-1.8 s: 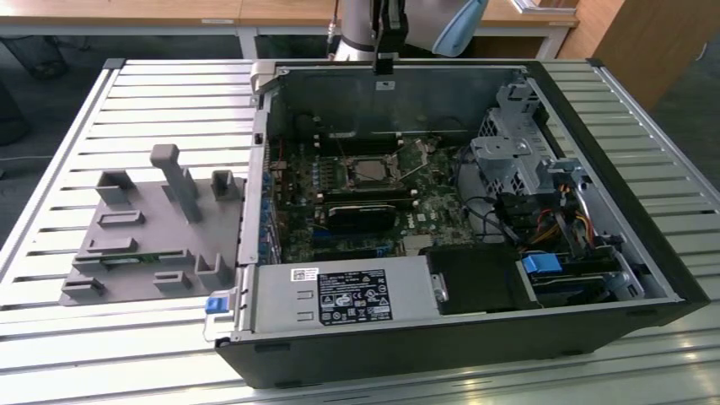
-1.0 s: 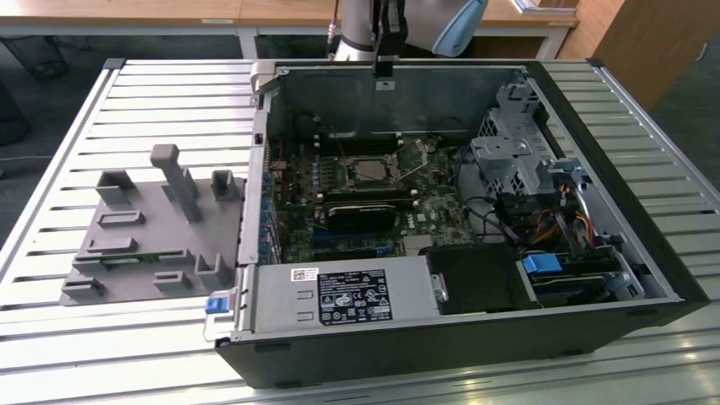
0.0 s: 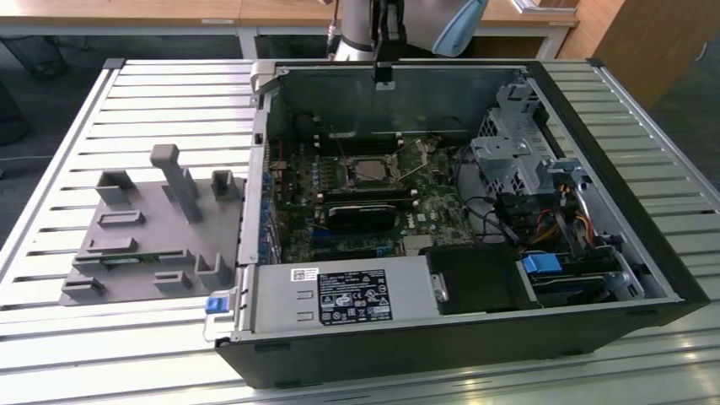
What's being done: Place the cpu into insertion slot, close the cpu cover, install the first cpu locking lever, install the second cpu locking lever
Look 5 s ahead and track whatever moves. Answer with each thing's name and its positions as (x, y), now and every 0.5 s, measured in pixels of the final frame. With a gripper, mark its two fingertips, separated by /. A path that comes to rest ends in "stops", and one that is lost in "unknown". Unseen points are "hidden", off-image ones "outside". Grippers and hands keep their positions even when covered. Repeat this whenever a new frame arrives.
gripper: (381, 82)/(381, 82) (381, 83)/(381, 82) (384, 84)/(384, 84) (384, 90)/(384, 89) (383, 94)/(383, 93) (386, 95)/(386, 95) (386, 100)/(386, 100) (386, 107)/(386, 107) (388, 112)/(388, 112) (395, 116)/(395, 116) (394, 121)/(394, 121)

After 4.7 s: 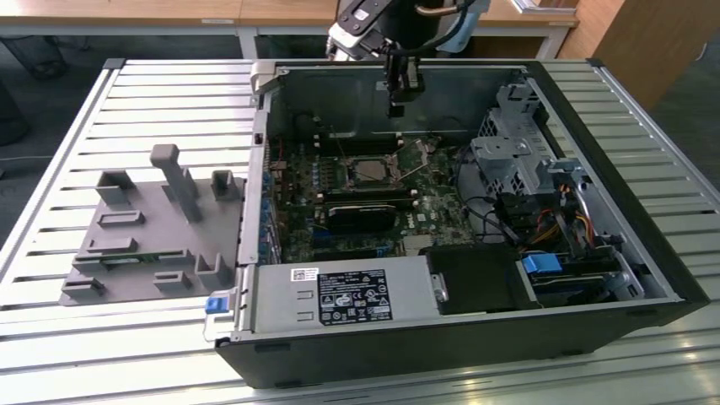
gripper: (394, 118)/(394, 118) (394, 123)/(393, 123) (394, 126)/(394, 126) (394, 127)/(394, 126) (397, 129)/(397, 129) (397, 134)/(397, 134) (401, 138)/(401, 137) (407, 139)/(407, 139) (409, 141)/(409, 141) (411, 143)/(410, 143) (417, 144)/(417, 144)

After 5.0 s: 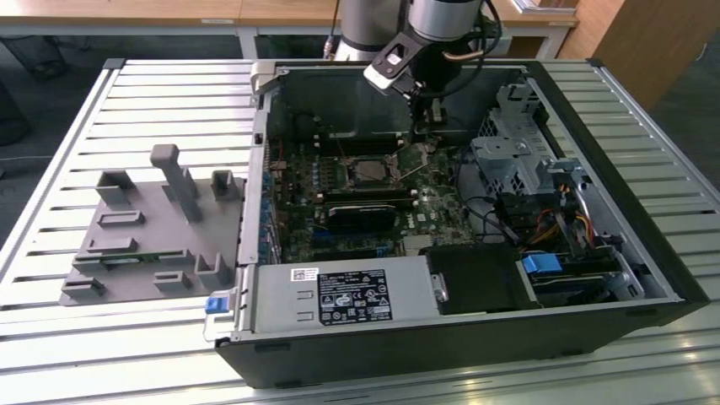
gripper: (417, 144)/(417, 144) (417, 145)/(417, 144) (419, 146)/(418, 146) (421, 146)/(421, 146) (423, 147)/(423, 146) (426, 147)/(426, 147) (427, 147)/(427, 147) (428, 147)/(428, 147) stops

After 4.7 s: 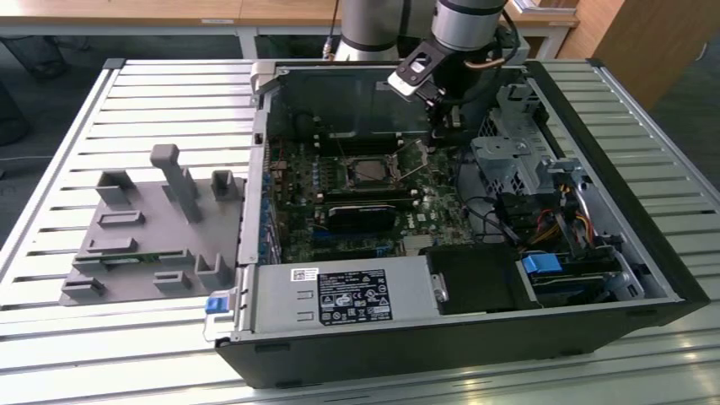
metal CPU socket cover: (411, 159) (411, 159) (411, 159) (411, 159) (410, 158) (410, 158) (409, 158) (408, 158) (404, 157) (400, 157) (395, 157)
gripper: (433, 148)/(433, 147) (435, 148)/(435, 147) (436, 148)/(436, 148) (437, 148)/(437, 148) (438, 149)/(438, 149) (437, 151)/(437, 151) (437, 153)/(437, 153) (434, 154)/(434, 154) (425, 154)/(425, 154) (415, 155)/(415, 155) (406, 156)/(406, 155)

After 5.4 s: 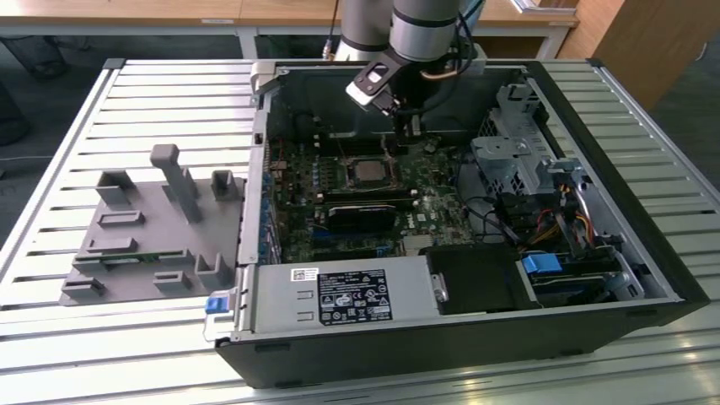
metal CPU socket cover: (388, 156) (370, 169) stops
gripper: (400, 156)/(400, 156) (395, 157)/(395, 157) (389, 158)/(389, 158) (384, 160)/(384, 160) (382, 164)/(382, 163) (376, 165)/(376, 165) (372, 168)/(372, 167) (369, 169)/(369, 169) (365, 170)/(365, 170) stops

